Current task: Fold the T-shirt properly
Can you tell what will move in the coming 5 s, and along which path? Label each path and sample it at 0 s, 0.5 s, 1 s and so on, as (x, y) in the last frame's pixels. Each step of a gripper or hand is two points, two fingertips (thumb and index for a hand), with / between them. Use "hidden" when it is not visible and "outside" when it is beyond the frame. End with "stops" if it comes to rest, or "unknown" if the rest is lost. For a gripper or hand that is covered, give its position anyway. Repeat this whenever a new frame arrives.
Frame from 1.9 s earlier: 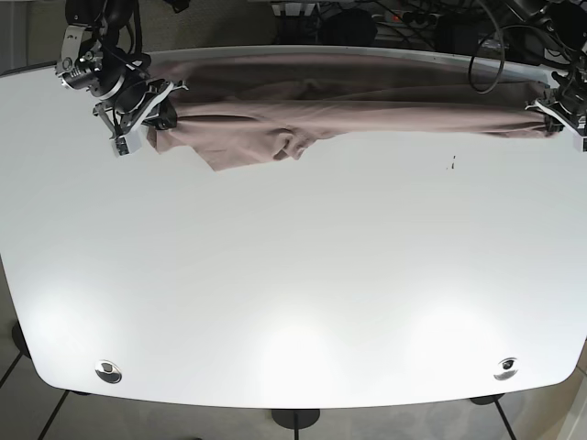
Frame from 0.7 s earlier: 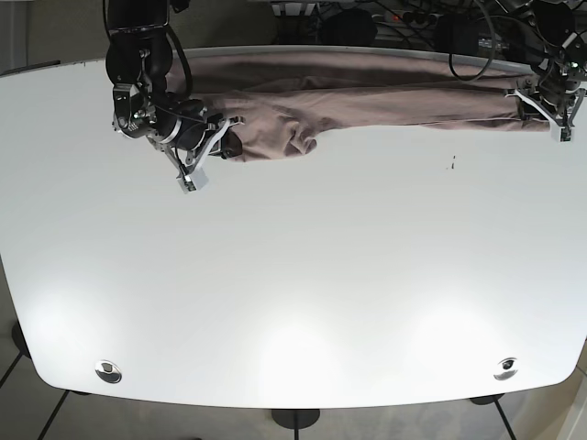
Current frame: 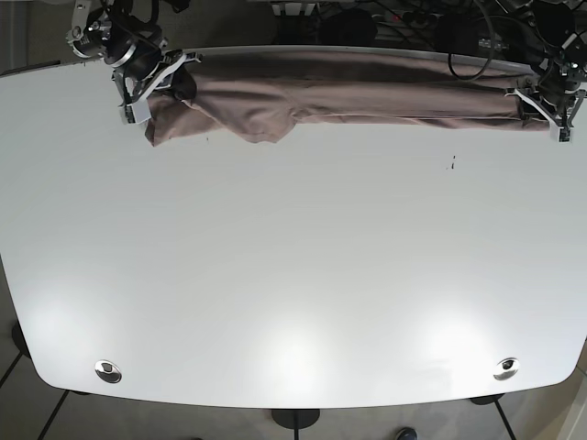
dusty pink T-shirt: (341, 93) (341, 93) (336, 125) (331, 157) (330, 162) (330, 160) (320, 160) (293, 160) (283, 159) stops
robot's left gripper: (544, 117)/(527, 116) (545, 116)/(528, 116) (545, 116)/(528, 116) (523, 172)/(508, 173) (552, 164)/(530, 168) (536, 160)/(519, 167) (497, 175)/(494, 175) (365, 172)/(361, 170) (316, 167)/(300, 152) (440, 193)/(433, 189) (438, 189)/(434, 188)
robot's right gripper: (189, 98)/(187, 98) (214, 103)/(193, 110) (224, 96)/(219, 97) (196, 169)/(191, 169) (193, 166)/(188, 167) (193, 166)/(188, 167) (197, 166)/(192, 167) (197, 166)/(192, 167) (197, 166)/(192, 167) (158, 185)/(134, 184) (140, 167)/(119, 159)

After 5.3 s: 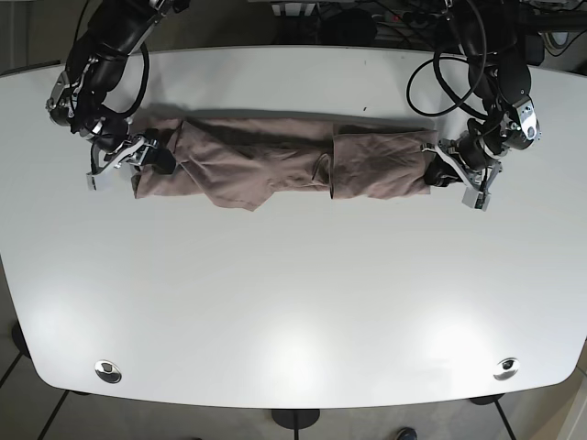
dusty pink T-shirt: (280, 159) (254, 168) (240, 176) (235, 176) (239, 175) (243, 174) (248, 183) (244, 181) (273, 198) (296, 210) (318, 220)
robot's left gripper: (438, 188)/(434, 187) (398, 188)/(394, 187) (319, 180)/(315, 178) (312, 186)/(308, 184) (433, 208)/(428, 207) (295, 211)/(290, 207) (302, 216)/(298, 214) (308, 184)/(304, 180) (328, 252)/(324, 249) (362, 284)/(335, 273) (331, 236)/(305, 224)
robot's right gripper: (169, 172)/(150, 167) (139, 189)/(136, 189) (240, 206)/(237, 207) (282, 189)/(260, 194) (267, 181)/(248, 189) (202, 204)/(190, 206) (188, 200)/(183, 199) (168, 216)/(163, 216) (208, 170)/(203, 171) (275, 160)/(270, 162) (235, 179)/(229, 180)

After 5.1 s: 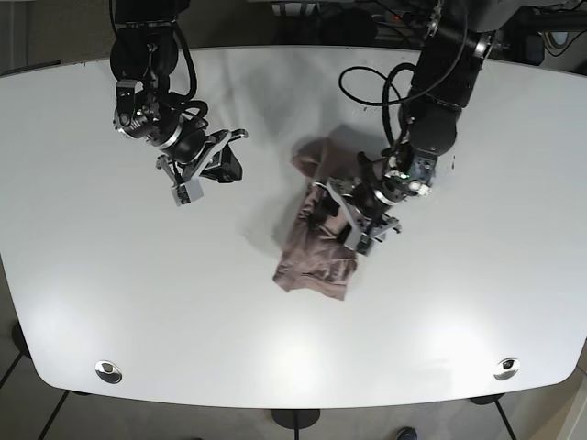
dusty pink T-shirt: (323, 222) (450, 192) (578, 163) (578, 163) (578, 163) (578, 163) (574, 201) (557, 354) hidden hidden hidden
gray T-shirt: hidden hidden hidden hidden (305, 302) (305, 302) (304, 302) (303, 300) (303, 301) (293, 319) (257, 365)
human hand: outside outside outside outside outside (562, 311)/(572, 294) (576, 267)/(582, 241) (564, 349)/(578, 337) outside outside outside
robot's left gripper: (352, 240)/(328, 228) (577, 193)/(556, 187) outside (467, 244)/(440, 225) (413, 209)/(384, 192) (415, 209)/(386, 192) (435, 202)/(405, 188) (437, 202)/(408, 188) (491, 199)/(460, 191) (539, 202)/(509, 198) (481, 255)/(452, 246)
robot's right gripper: (235, 181)/(230, 182) (236, 187)/(230, 189) (235, 188)/(230, 190) (230, 176)/(224, 178) (231, 174)/(225, 176) (256, 208)/(219, 222) (300, 211)/(269, 240) (297, 223)/(284, 233) (273, 221)/(269, 224) (196, 341)/(191, 343) outside

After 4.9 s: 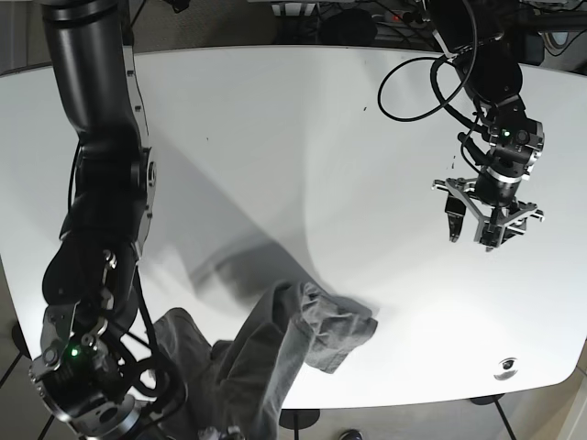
gray T-shirt: (255, 365) (266, 367) (270, 364) (281, 376) (286, 368) (284, 368) (283, 368) (317, 388) (351, 407) (314, 323) (320, 228)
robot's left gripper: (494, 253)/(464, 245) (415, 309)/(388, 303) (372, 321)/(347, 317) (423, 330)/(393, 325) (414, 306)/(386, 296) (353, 320)/(328, 306) (336, 332)/(318, 325) (367, 344)/(366, 343) outside (472, 344)/(471, 343) (479, 201)/(477, 201)
robot's right gripper: outside outside outside outside outside outside outside outside outside (133, 376)/(129, 376) (136, 177)/(132, 177)

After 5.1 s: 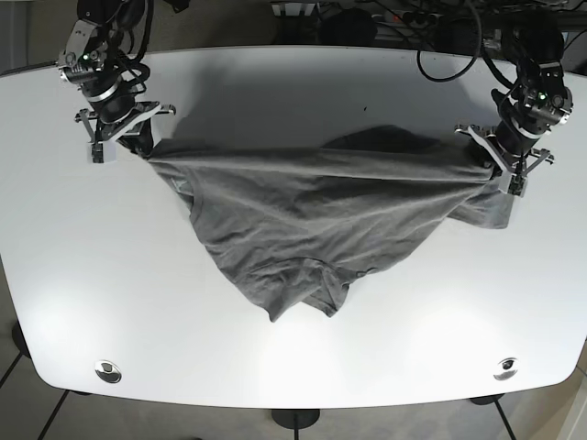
gray T-shirt: (321, 209) (335, 194) (350, 179) (357, 167) (337, 170) (317, 172) (317, 172) (317, 172) (321, 177) (316, 267) (326, 350)
robot's left gripper: (486, 188)/(485, 187) (521, 168)/(491, 162) (564, 131)/(535, 124) (551, 129)/(523, 118) (535, 141)/(506, 131) (569, 183)/(541, 179) (529, 187)/(508, 191) (502, 209)/(481, 212) (523, 235)/(522, 234) (533, 368)/(532, 368) outside
robot's right gripper: (142, 158)/(139, 158) (158, 134)/(131, 133) (208, 185)/(162, 193) (281, 206)/(242, 215) (223, 214)/(221, 215) (199, 215)/(197, 215) (199, 215)/(197, 215) (203, 212)/(201, 212) (197, 221)/(195, 221) (166, 349)/(164, 349) outside

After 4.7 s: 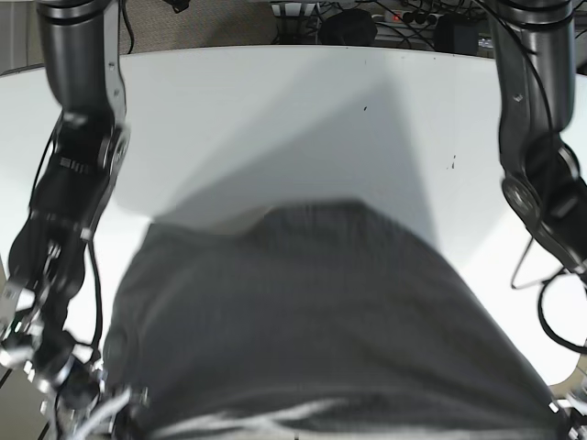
gray T-shirt: (312, 325) (335, 367) (335, 249) (334, 219) (333, 212) (332, 205) (332, 202) (332, 210) (333, 259) (334, 307) (335, 346)
robot's left gripper: outside outside (544, 200)/(542, 200) (539, 161)/(538, 161) (539, 163)/(538, 162) (539, 163)/(538, 163) (535, 166)/(534, 166) (554, 172)/(553, 172) (504, 304)/(503, 304) outside (578, 352)/(577, 352)
robot's right gripper: outside (137, 405)/(134, 405) (166, 180)/(164, 180) (176, 128)/(167, 129) (194, 135)/(174, 134) (184, 120)/(183, 120) (198, 118)/(169, 119) (178, 114)/(175, 114) (163, 228)/(160, 229) outside (140, 338)/(137, 339)

